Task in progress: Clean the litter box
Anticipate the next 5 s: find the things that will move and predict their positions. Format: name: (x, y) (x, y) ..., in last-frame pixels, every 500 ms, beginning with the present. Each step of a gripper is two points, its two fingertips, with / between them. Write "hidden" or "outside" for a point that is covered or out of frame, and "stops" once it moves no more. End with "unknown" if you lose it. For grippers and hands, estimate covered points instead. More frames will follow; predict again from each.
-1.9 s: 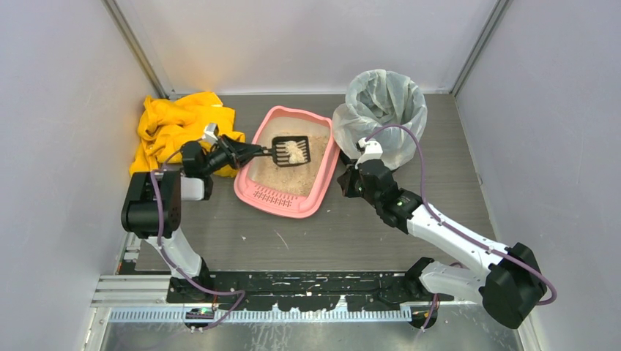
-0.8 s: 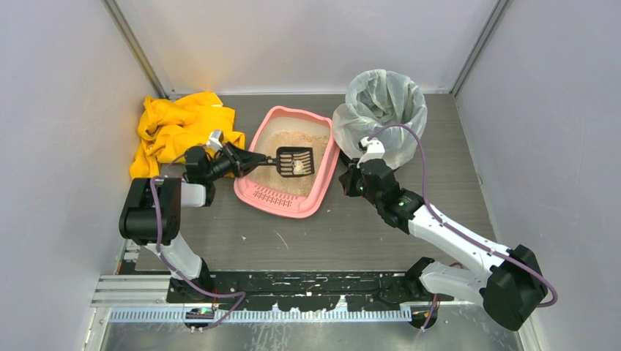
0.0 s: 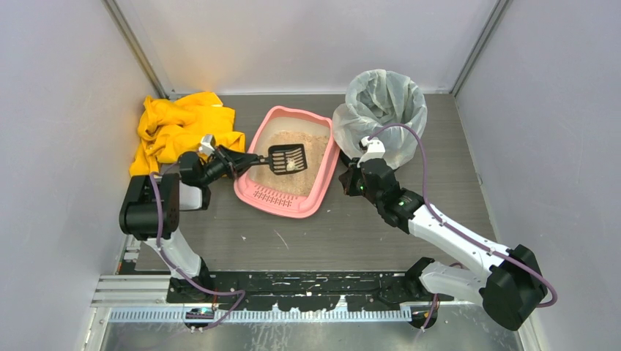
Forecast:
black slotted litter scoop: (281, 159) (278, 160) (277, 158) (275, 152) (282, 126) (301, 98) (335, 78) (360, 87) (374, 99) (380, 96) (370, 78)
beige litter clump: (290, 165) (287, 166) (287, 165) (286, 158) (295, 133) (314, 106) (347, 88) (368, 98) (380, 115) (391, 118) hidden
robot's left gripper: (257, 157)/(257, 156) (255, 157)/(255, 156) (252, 148)/(252, 147) (249, 146)/(250, 144) (247, 116)/(248, 115) (275, 93)/(276, 91) (313, 66)/(313, 64) (336, 72)/(338, 71) (356, 94)/(357, 95) (362, 87)/(364, 89) (356, 81)/(358, 82)
robot's right gripper: (341, 177)/(341, 177) (341, 177)/(341, 177) (340, 177)/(340, 177) (342, 176)/(342, 176) (347, 177)/(348, 177) (365, 177)/(365, 177) (368, 178)/(369, 178) (371, 181)/(371, 181) stops

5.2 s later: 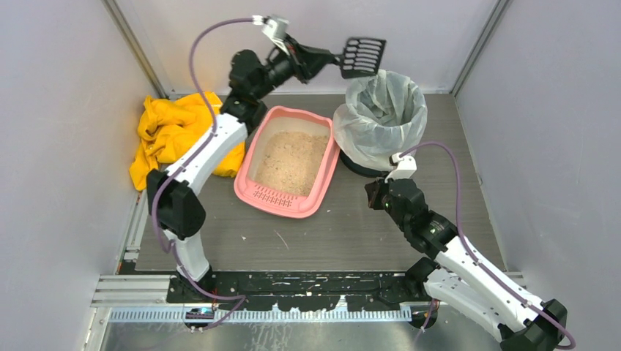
black slotted litter scoop: (356, 58) (277, 111) (269, 123) (267, 137) (274, 140) (273, 149) (263, 146) (260, 155) (264, 157) (272, 154) (277, 149)
robot's left gripper: (331, 52)/(333, 54) (252, 108)/(254, 108) (249, 118)/(251, 117) (249, 129)/(251, 128) (259, 127)/(262, 127) (265, 136)/(268, 136) (260, 130)/(263, 131) (261, 138)/(264, 139) (267, 140)/(270, 141) (276, 138)/(279, 139) (263, 135)/(266, 135)
robot's right gripper: (367, 185)/(367, 185) (350, 184)/(351, 184) (348, 170)/(349, 170) (360, 158)/(361, 158) (359, 149)/(363, 150) (348, 148)/(353, 148) stops

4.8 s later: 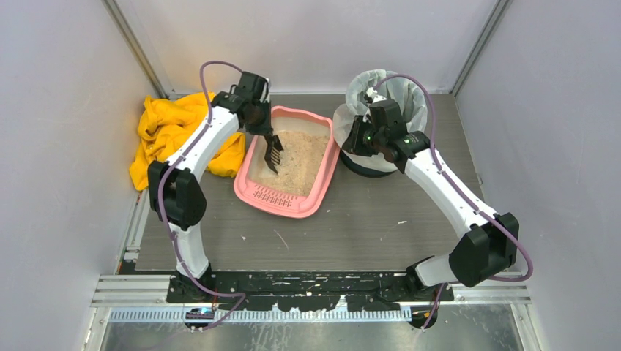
black slotted litter scoop: (273, 150) (283, 147) (282, 148) (281, 141) (288, 142) (298, 148) (301, 150) (293, 148) (282, 141) (277, 133) (279, 132)
beige litter clump: hidden (308, 157) (311, 158) (312, 159) (312, 159) (312, 159) (310, 157) (303, 155) (293, 148) (288, 140) (288, 136)
robot's left gripper: (269, 134)/(271, 134) (271, 134)/(273, 133) (268, 134)/(270, 133) (267, 126)/(269, 125) (274, 130)/(276, 129) (285, 136)/(287, 135) (289, 139)/(291, 138) (271, 136)/(272, 134) (264, 129)/(265, 128) (253, 129)/(253, 127) (251, 128)/(251, 126)

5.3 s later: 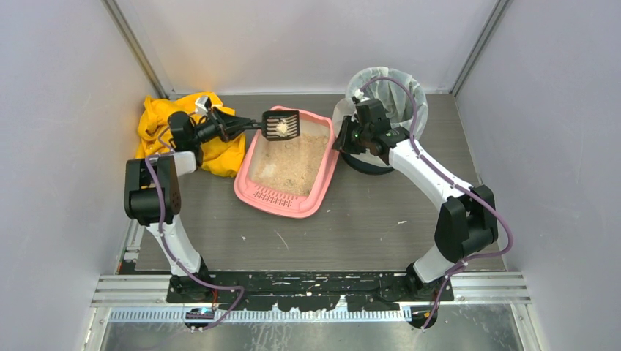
black slotted litter scoop: (276, 125) (277, 129) (275, 129) (286, 102) (312, 78) (335, 60) (358, 70) (376, 80) (371, 84) (370, 85) (375, 76)
beige litter clump: (281, 127) (283, 132) (282, 133) (293, 107) (319, 82) (342, 65) (366, 80) (386, 94) (379, 99) (377, 100) (383, 93)
robot's left gripper: (251, 122)/(251, 120) (255, 123)/(255, 121) (250, 126)/(250, 124) (259, 97)/(259, 95) (290, 81)/(290, 79) (310, 49)/(310, 47) (341, 59)/(343, 58) (353, 69)/(354, 68) (346, 68)/(347, 68) (348, 69)/(349, 69) (351, 61)/(351, 62)
robot's right gripper: (334, 147)/(339, 147) (331, 144)/(336, 145) (329, 136)/(334, 137) (334, 109)/(339, 110) (363, 81)/(367, 83) (371, 98)/(374, 101) (383, 114)/(388, 116) (389, 123)/(393, 126) (390, 122)/(394, 124) (391, 123)/(395, 125) (391, 128)/(394, 129)

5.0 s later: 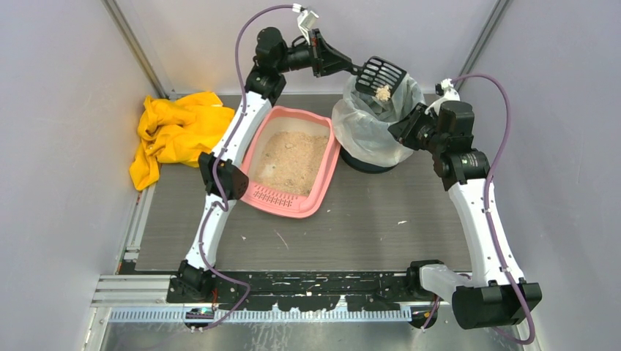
black slotted litter scoop: (376, 77) (354, 68) (366, 85) (379, 104) (384, 102) (390, 79) (359, 75) (316, 91) (311, 123) (310, 148) (310, 164)
beige litter clump: (383, 93) (363, 83) hidden hidden hidden hidden hidden hidden hidden hidden hidden
robot's left gripper: (351, 61)/(351, 62) (332, 55)/(333, 56) (336, 54)/(337, 55) (355, 95)/(356, 97) (365, 95)/(365, 98) (369, 74)/(370, 77) (330, 56)/(331, 58) (284, 84)/(284, 84) (284, 146)/(284, 145) (283, 151)/(283, 151) (283, 154)/(283, 153)
robot's right gripper: (391, 128)/(395, 129) (387, 125)/(391, 127) (378, 130)/(382, 132) (376, 166)/(380, 168) (377, 189)/(381, 190) (378, 196)/(382, 197) (376, 196)/(381, 197) (374, 189)/(379, 190) (345, 167)/(351, 168) (324, 165)/(331, 165) (335, 160)/(345, 159)

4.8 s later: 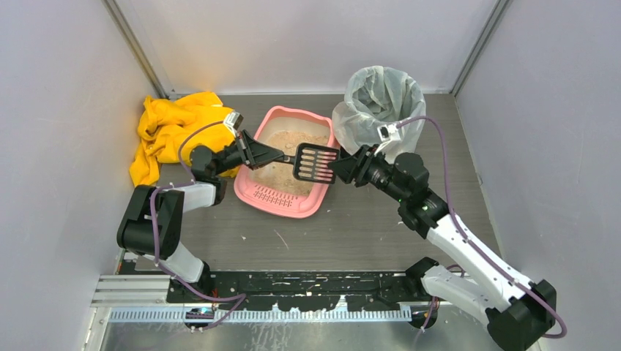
black slotted litter scoop: (310, 162) (310, 165) (310, 164) (312, 160) (305, 143) (290, 116) (280, 105) (278, 146) (279, 144) (278, 137) (283, 135)
robot's left gripper: (283, 153)/(283, 152) (284, 154)/(283, 153) (285, 154)/(285, 153) (286, 155)/(286, 154) (278, 132)/(277, 131) (268, 112)/(267, 111) (256, 90)/(257, 88) (267, 138)/(270, 138) (276, 131)/(278, 131) (275, 116)/(278, 117) (283, 121)/(285, 122)
robot's right gripper: (330, 162)/(337, 162) (327, 164)/(335, 164) (325, 161)/(325, 161) (326, 163)/(326, 163) (330, 154)/(344, 154) (354, 133)/(369, 139) (354, 128)/(370, 136) (348, 136)/(363, 143) (347, 147)/(362, 154) (348, 155)/(364, 162) (350, 156)/(365, 162)

